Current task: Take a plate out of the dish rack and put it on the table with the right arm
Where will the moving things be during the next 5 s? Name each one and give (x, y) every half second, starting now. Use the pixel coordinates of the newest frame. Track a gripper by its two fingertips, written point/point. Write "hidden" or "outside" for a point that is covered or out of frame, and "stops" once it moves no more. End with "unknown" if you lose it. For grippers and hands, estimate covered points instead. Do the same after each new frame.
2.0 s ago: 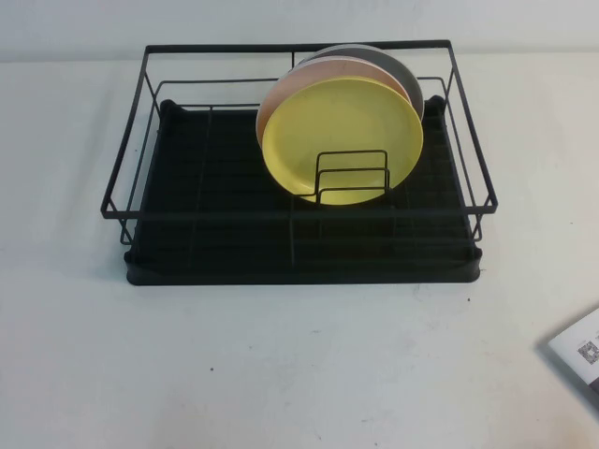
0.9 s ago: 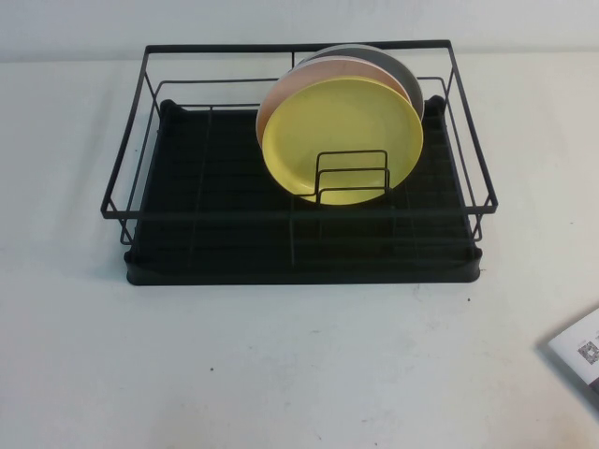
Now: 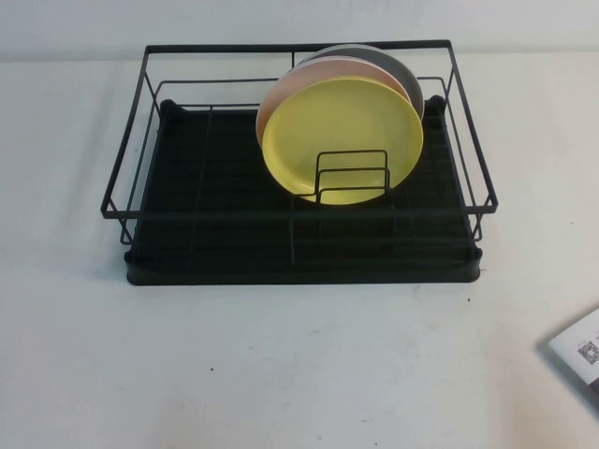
yellow plate: (343, 140) (343, 140) (343, 140) (343, 140) (344, 140) (346, 140) (346, 140) (346, 140) (346, 140) (349, 109) (352, 70)
pink plate: (335, 120) (335, 120) (335, 120) (335, 120) (344, 124) (351, 122) stops
robot's right gripper: outside outside (496, 40)/(496, 40) (375, 82)/(385, 62) (364, 93)/(374, 65) (367, 80)/(377, 51) (363, 79)/(371, 48) (357, 98)/(365, 69) (357, 109)/(365, 82) (363, 100)/(366, 89) (367, 87)/(369, 79)

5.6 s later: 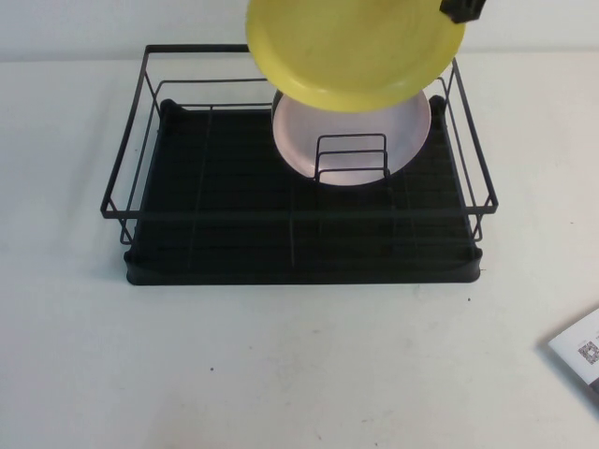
yellow plate: (356, 22) (434, 61) (416, 243) (375, 329) (362, 332) (367, 336) (359, 351) stops
robot's right gripper: outside outside (485, 265)/(492, 267) (437, 312)/(443, 314) (425, 325)/(431, 328) (425, 318)/(441, 326) (427, 287)/(452, 296) (498, 248)/(499, 247) (557, 362)/(557, 362) outside outside

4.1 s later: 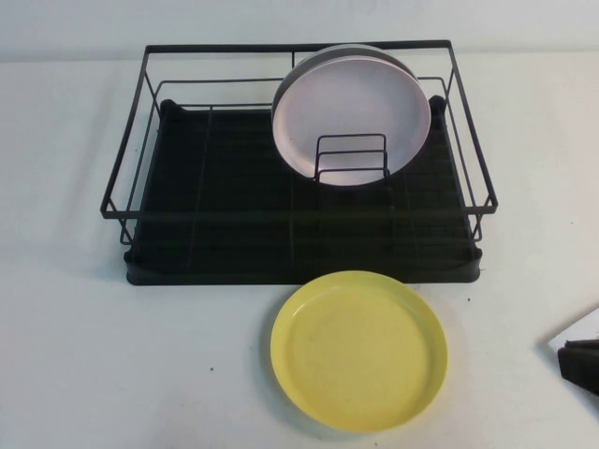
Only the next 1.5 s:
robot's right gripper: (565, 356)/(565, 356) outside outside outside

